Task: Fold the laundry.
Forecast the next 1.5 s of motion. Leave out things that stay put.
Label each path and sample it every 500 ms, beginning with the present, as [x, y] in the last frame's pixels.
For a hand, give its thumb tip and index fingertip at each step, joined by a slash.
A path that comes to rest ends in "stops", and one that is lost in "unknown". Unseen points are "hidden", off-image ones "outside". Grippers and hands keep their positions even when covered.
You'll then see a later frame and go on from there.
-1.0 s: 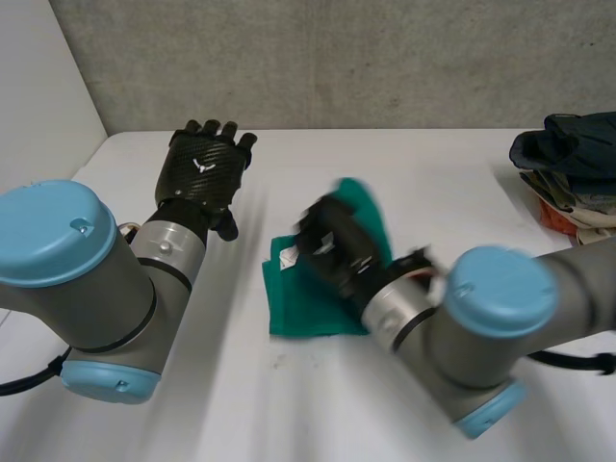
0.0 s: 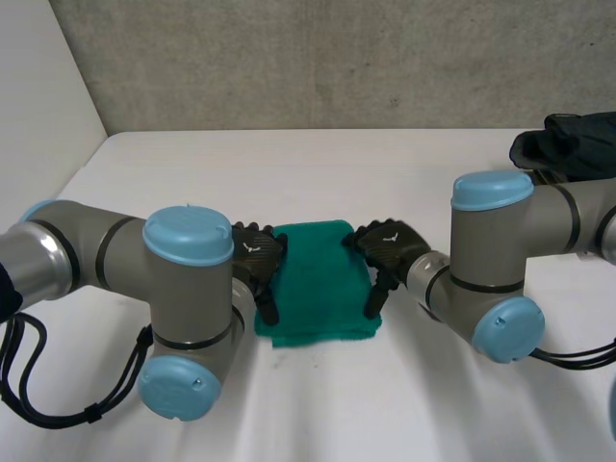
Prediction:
green towel: [318, 283] [312, 280] [306, 276] [380, 137]
left robot hand: [272, 320]/[283, 237] [286, 273]/[328, 184] [310, 262]/[379, 169] [304, 235]/[363, 126]
right robot hand: [370, 314]/[345, 242] [349, 286]/[329, 224] [306, 269]/[311, 237] [393, 129]/[384, 99]

